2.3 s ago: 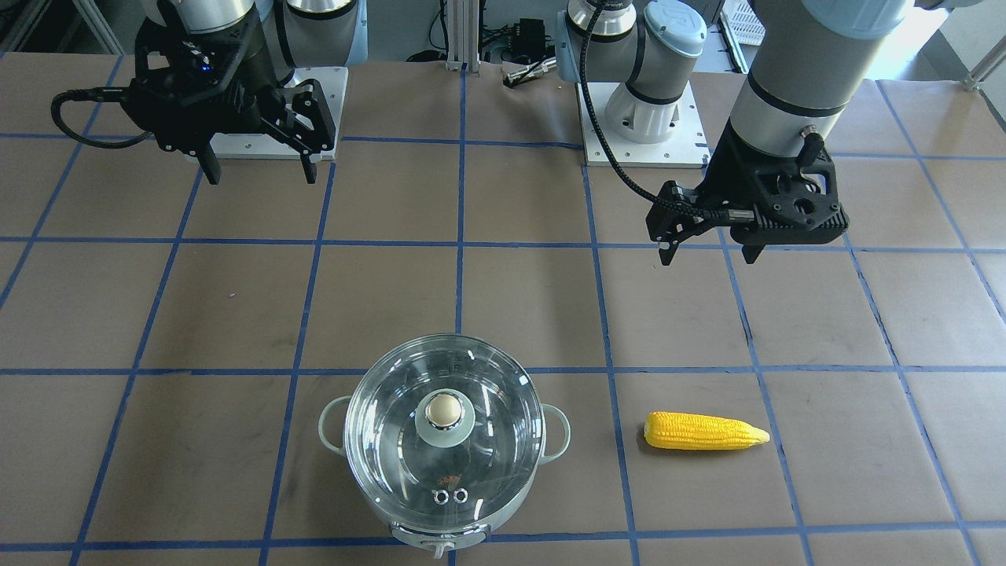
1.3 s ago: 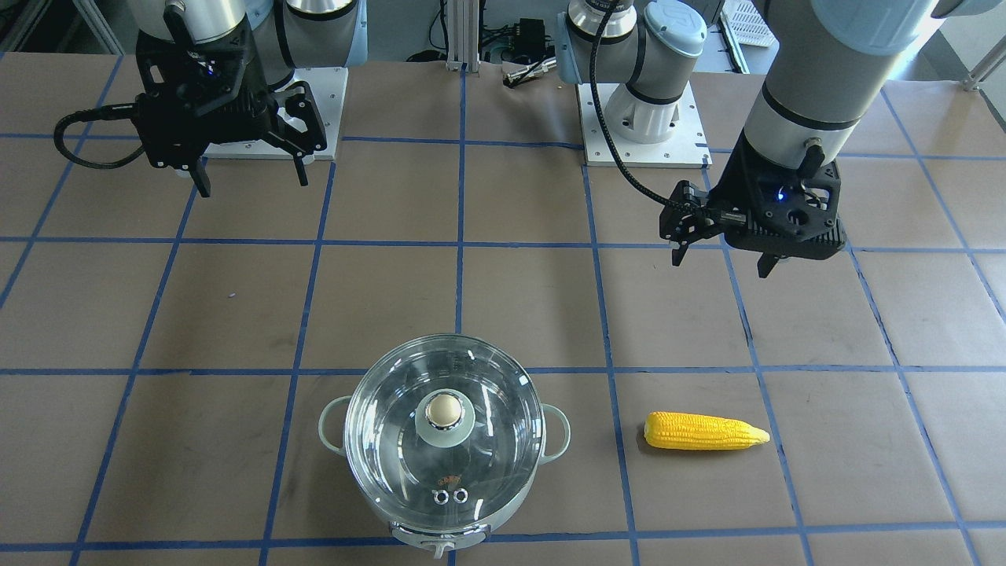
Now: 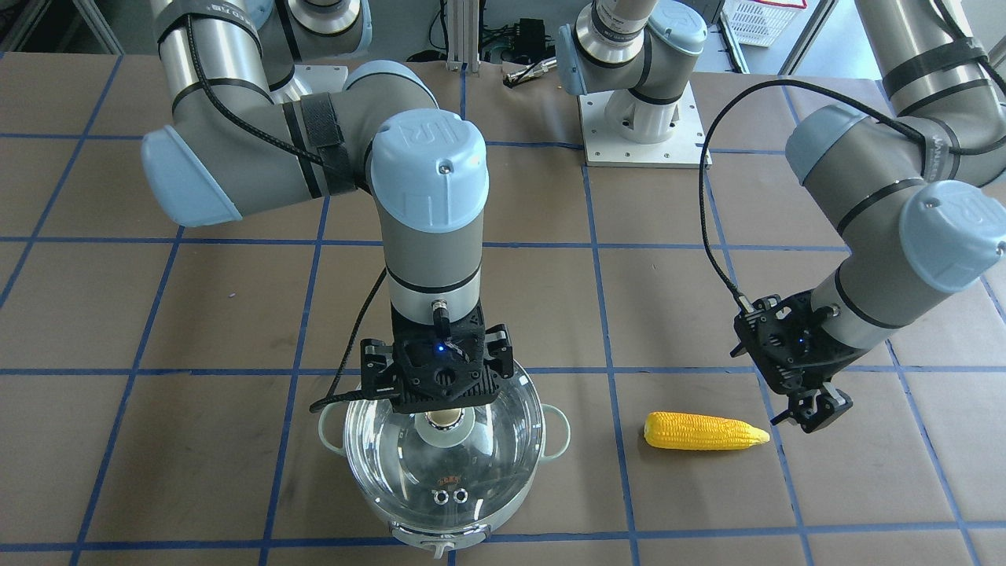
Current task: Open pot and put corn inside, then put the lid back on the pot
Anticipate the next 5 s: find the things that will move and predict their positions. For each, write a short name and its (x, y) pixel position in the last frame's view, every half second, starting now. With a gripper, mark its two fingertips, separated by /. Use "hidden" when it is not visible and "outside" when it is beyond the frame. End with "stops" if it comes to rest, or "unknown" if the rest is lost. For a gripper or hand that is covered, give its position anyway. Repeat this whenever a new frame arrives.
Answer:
glass pot lid: (445, 431) (439, 434) (434, 431) (429, 410) (383, 350) (307, 263) (258, 208) (254, 204) stops
yellow corn cob: (704, 431) (704, 431) (704, 431) (704, 431) (707, 431) (712, 431) (687, 429) (614, 423) (541, 417) (497, 427) (465, 444)
robot's left gripper: (773, 419)/(735, 358) (743, 446)/(727, 384) (730, 462)/(722, 401) (720, 464)/(713, 405) (711, 463)/(703, 406) (709, 449)/(703, 422) (728, 442)/(718, 412) (652, 432)/(644, 409) (534, 433)/(529, 411) (458, 440)/(456, 419) (444, 442)/(443, 419)
robot's right gripper: (478, 404)/(401, 412) (476, 411)/(407, 418) (450, 421)/(408, 423) (453, 411)/(411, 412) (403, 323)/(358, 325) (305, 211)/(257, 215) (272, 175)/(223, 179) stops

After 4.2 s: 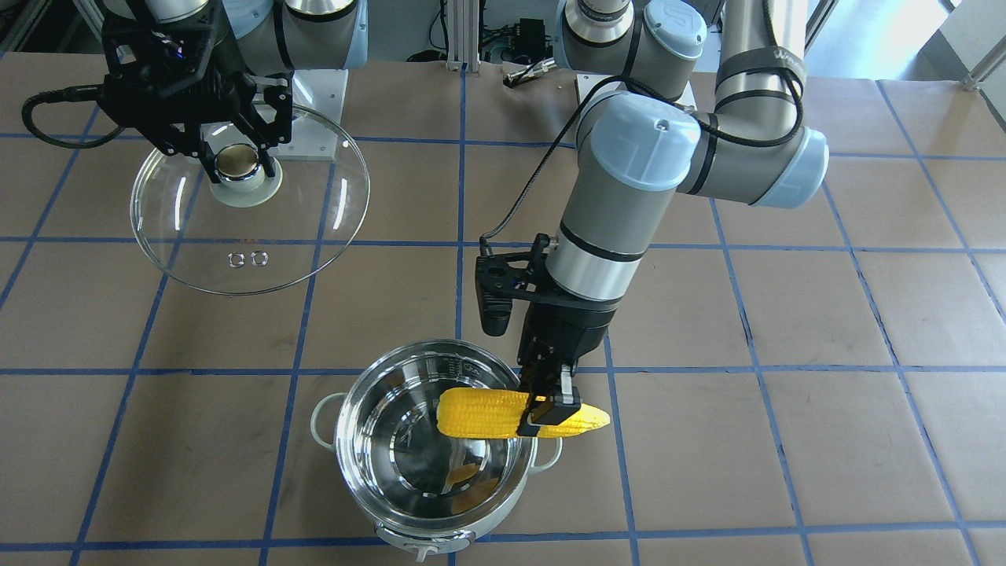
glass pot lid: (250, 200) (249, 200) (249, 201) (265, 220) (319, 280) (373, 339) (409, 384) (435, 420) (441, 433) stops
yellow corn cob: (519, 415) (487, 432) (456, 449) (434, 458) (432, 448) (431, 438) stops
robot's left gripper: (501, 438)/(497, 416) (449, 440)/(447, 419) (445, 448)/(443, 412) (454, 448)/(449, 394) (510, 410)/(490, 354) (701, 392)/(637, 340) (764, 308)/(682, 279) (778, 244)/(702, 247) (757, 236)/(686, 244) (740, 238)/(672, 244) (722, 232)/(651, 234)
robot's right gripper: (269, 174)/(220, 179) (267, 174)/(219, 179) (267, 174)/(219, 179) (267, 175)/(219, 180) (272, 233)/(222, 236) (367, 313)/(320, 314) (441, 373)/(399, 374) (461, 411)/(419, 413) (460, 417)/(419, 418) stops

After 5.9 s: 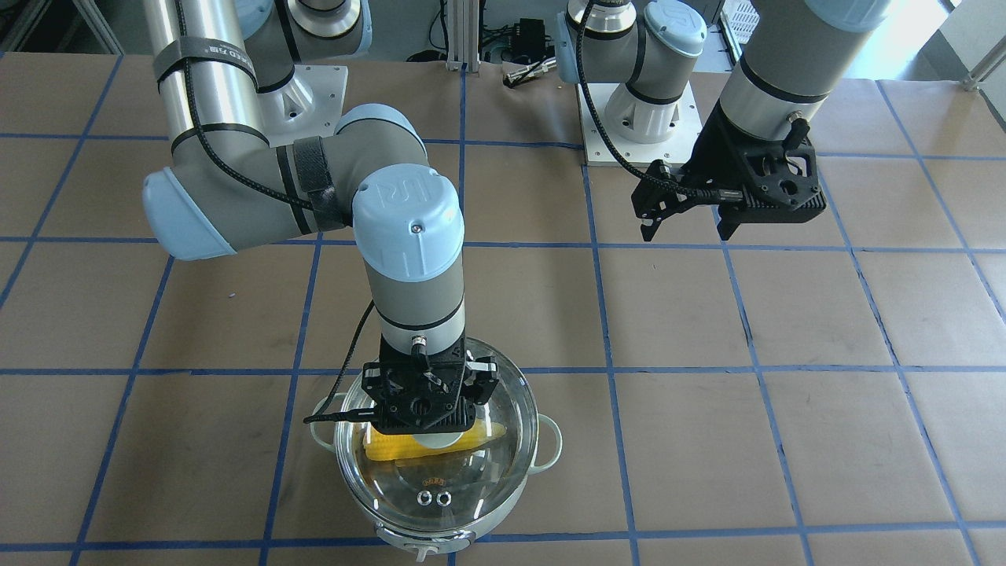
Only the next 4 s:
robot's right gripper: (453, 418)/(413, 419) (447, 420)/(407, 421) (446, 419)/(406, 420) (446, 418)/(405, 417) (461, 407)/(385, 404) (374, 280)/(290, 276) (315, 163)/(230, 157) (279, 167)/(192, 159) (264, 170)/(177, 162)

